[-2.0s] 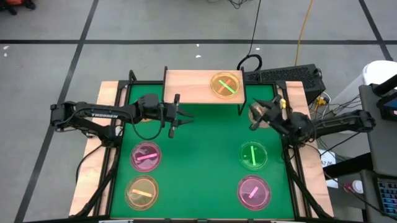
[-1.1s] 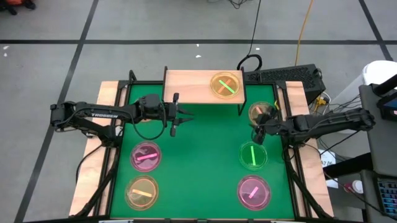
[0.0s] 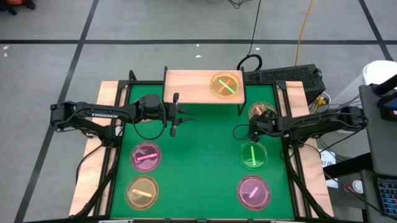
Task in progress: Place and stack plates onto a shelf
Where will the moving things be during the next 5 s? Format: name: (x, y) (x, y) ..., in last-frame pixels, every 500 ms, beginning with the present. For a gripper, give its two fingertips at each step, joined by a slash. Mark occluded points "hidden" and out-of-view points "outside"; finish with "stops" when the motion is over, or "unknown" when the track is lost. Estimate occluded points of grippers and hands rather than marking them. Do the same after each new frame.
orange translucent plate: (262, 113) (262, 113) (256, 94) (249, 76) (231, 74) (225, 82) stops
robot's left gripper: (195, 115)/(194, 119) (195, 115)/(194, 119) (195, 115)/(194, 119) (195, 114)/(195, 118) (195, 114)/(195, 118) (195, 114)/(195, 118) (195, 115)/(195, 118) (195, 115)/(194, 119) (189, 109)/(190, 113) (172, 138)/(171, 141) (157, 165)/(156, 169)
robot's right gripper: (254, 124)/(257, 121) (254, 122)/(254, 122) (254, 107)/(254, 107) (245, 87)/(245, 87) (224, 85)/(224, 85) (218, 90)/(219, 89) (218, 92)/(220, 88) (230, 101)/(232, 97) (239, 108)/(241, 104) (241, 107)/(243, 103) (240, 122)/(240, 117)

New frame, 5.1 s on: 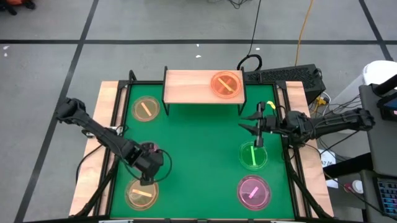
pink translucent plate: (146, 156) (145, 155) (144, 157) (143, 158) (142, 158) (144, 154) (158, 148) (180, 139) (203, 112) (217, 93) (225, 82)
robot's left gripper: (156, 167)/(156, 170) (157, 166)/(158, 170) (160, 163)/(161, 167) (155, 163)/(157, 166) (155, 161)/(157, 164) (154, 160)/(155, 163) (156, 161)/(156, 161) (176, 154)/(176, 154) (199, 122)/(199, 122) (213, 92)/(213, 93) (219, 95)/(219, 95)

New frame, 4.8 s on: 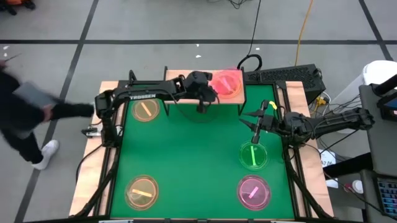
robot's left gripper: (216, 93)/(216, 93) (218, 91)/(218, 94) (215, 85)/(215, 89) (206, 95)/(206, 99) (193, 104)/(194, 108) (184, 103)/(186, 106) stops
robot's right gripper: (240, 118)/(241, 114) (239, 115)/(241, 111) (239, 116)/(241, 111) (239, 116)/(241, 112) (239, 116)/(241, 112) (242, 107)/(244, 103) (242, 105)/(244, 101) (239, 120)/(240, 116) (238, 135)/(239, 132) (244, 143)/(245, 140) (245, 140)/(246, 137)

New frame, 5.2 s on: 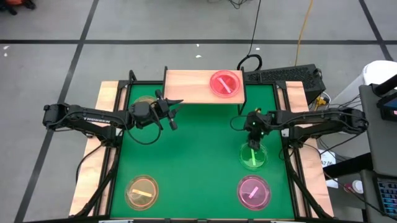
green translucent plate: (253, 155) (252, 155) (245, 153) (231, 146) (214, 125) (201, 103) (194, 91) (190, 84) stops
robot's right gripper: (246, 141)/(247, 138) (246, 142)/(247, 140) (246, 141)/(246, 141) (235, 136)/(235, 136) (220, 110)/(220, 110) (204, 83)/(204, 83) (197, 70)/(197, 70) (197, 69)/(197, 68) (196, 70)/(198, 67) (211, 93)/(211, 90) (228, 109)/(228, 106)

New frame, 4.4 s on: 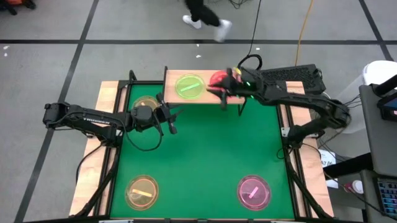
orange translucent plate: (146, 108) (146, 108) (146, 108) (146, 108) (146, 108) (146, 108) (145, 108) (145, 107) (144, 107) (148, 95) (153, 81)
robot's left gripper: (184, 105)/(185, 108) (182, 103)/(184, 107) (174, 101)/(176, 104) (163, 107)/(165, 110) (154, 110)/(156, 113) (153, 116)/(155, 119) (153, 118)/(154, 120) (152, 117)/(153, 120) (151, 117)/(151, 118) (153, 106)/(153, 106) (162, 93)/(162, 93)
robot's right gripper: (206, 87)/(207, 84) (227, 108)/(227, 104) (229, 114)/(229, 110) stops

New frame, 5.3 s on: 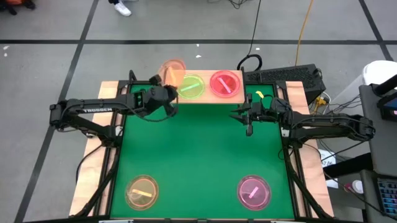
orange translucent plate: (172, 73) (189, 79) stops
pink translucent plate: (254, 192) (254, 192) (254, 192) (254, 192) (254, 192) (254, 192) (254, 192) (254, 192) (254, 192) (252, 190) (224, 144)
robot's left gripper: (176, 88)/(176, 88) (191, 93)/(191, 93) (191, 92)/(191, 95) (191, 88)/(193, 90) (196, 100)/(197, 102) (194, 109)/(195, 112) (193, 111)/(194, 114) (170, 105)/(171, 107) stops
robot's right gripper: (229, 114)/(229, 111) (229, 114)/(229, 111) (229, 114)/(229, 111) (229, 114)/(229, 111) (229, 114)/(229, 111) (229, 116)/(229, 113) (237, 139)/(237, 136) (246, 165)/(245, 162) (246, 179)/(245, 176) (245, 176)/(245, 176) (220, 150)/(220, 150)

